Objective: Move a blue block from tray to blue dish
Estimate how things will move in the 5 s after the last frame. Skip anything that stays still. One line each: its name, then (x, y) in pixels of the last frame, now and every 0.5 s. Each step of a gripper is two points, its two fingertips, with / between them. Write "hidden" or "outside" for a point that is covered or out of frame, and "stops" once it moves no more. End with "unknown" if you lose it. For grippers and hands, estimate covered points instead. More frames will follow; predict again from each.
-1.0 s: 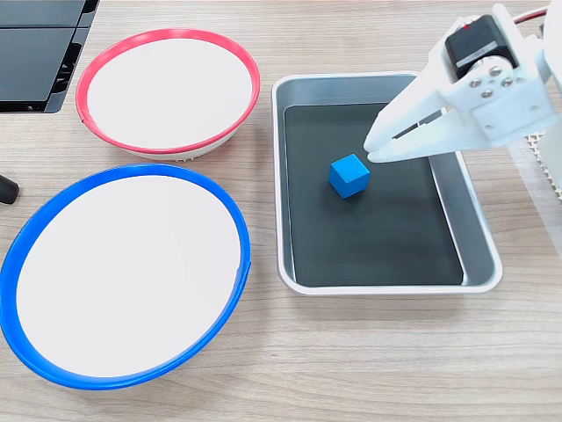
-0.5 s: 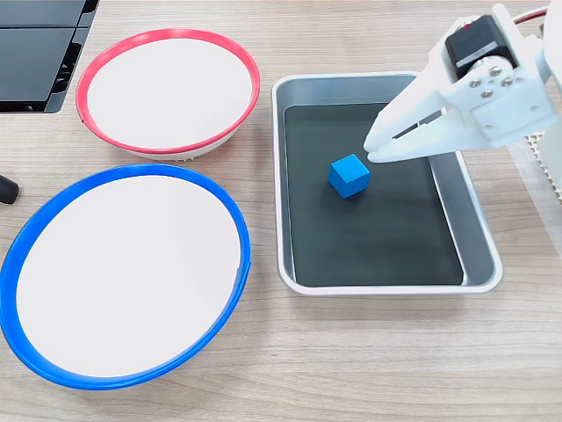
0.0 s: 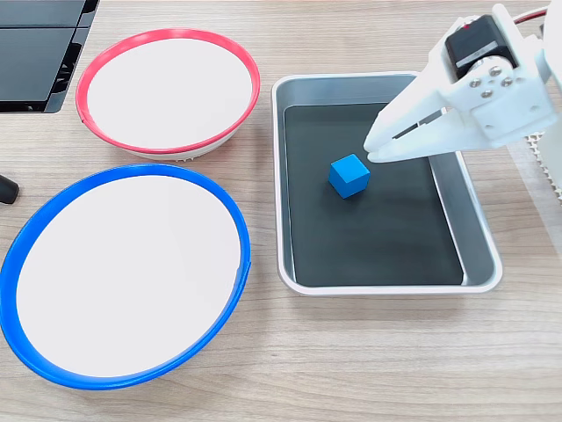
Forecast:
blue block: (350, 176) (350, 176) (350, 176) (350, 176) (350, 176) (349, 175) (347, 170) (355, 160) (302, 167) (178, 241) (132, 285)
white robot gripper: (366, 149)/(370, 158) (366, 149)/(370, 158) (360, 104)/(365, 114) (353, 88)/(358, 98) (342, 135)/(354, 151) (334, 142)/(367, 175) (327, 155)/(355, 190) (336, 156)/(356, 184) (295, 162)/(282, 189) (183, 227)/(142, 255) (96, 231)/(33, 262)

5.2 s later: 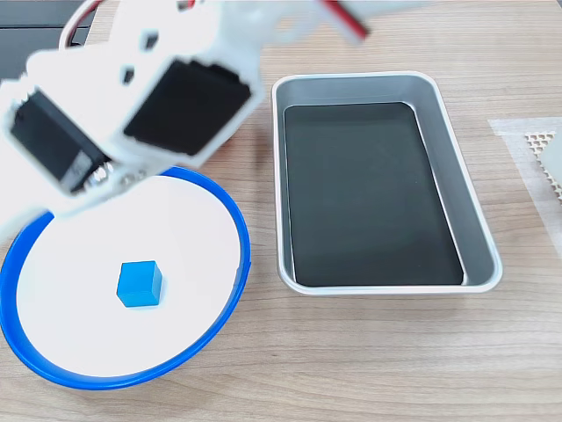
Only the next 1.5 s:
white robot gripper: (75, 207)/(0, 239) outside (352, 145)/(355, 157) (367, 152)/(371, 164)

